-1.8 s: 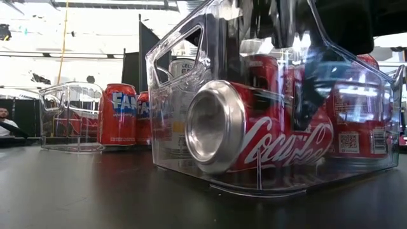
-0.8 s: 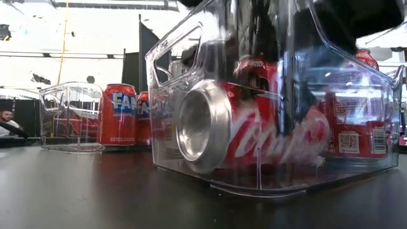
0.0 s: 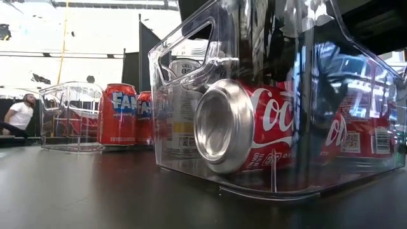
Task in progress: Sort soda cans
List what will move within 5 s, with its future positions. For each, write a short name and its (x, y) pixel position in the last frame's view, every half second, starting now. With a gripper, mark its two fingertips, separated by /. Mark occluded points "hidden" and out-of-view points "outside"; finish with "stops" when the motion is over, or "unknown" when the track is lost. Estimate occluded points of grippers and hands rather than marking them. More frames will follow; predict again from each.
red Coca-Cola can: (268, 127) (270, 78) (290, 31) (280, 0) hidden hidden hidden hidden hidden hidden hidden
right gripper: (304, 167)/(240, 145) (314, 108)/(251, 99) (319, 65)/(260, 58) outside outside outside outside outside outside outside outside

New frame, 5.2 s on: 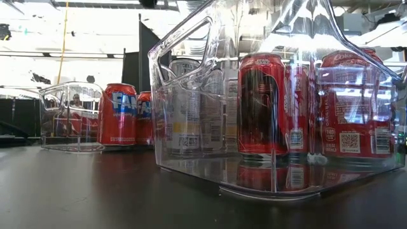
red Coca-Cola can: hidden hidden hidden hidden hidden hidden hidden hidden hidden (321, 16) (327, 56)
right gripper: outside outside outside outside outside outside outside outside outside (366, 22)/(286, 10) (367, 56)/(290, 45)

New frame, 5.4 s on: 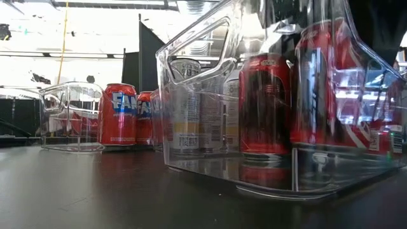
red Coca-Cola can: (332, 88) (324, 100) stops
right gripper: (369, 83)/(293, 73) (378, 86)/(280, 71) (375, 78)/(280, 64) (356, 19)/(293, 37) outside outside outside outside outside (321, 53)/(319, 55) (321, 56)/(319, 59)

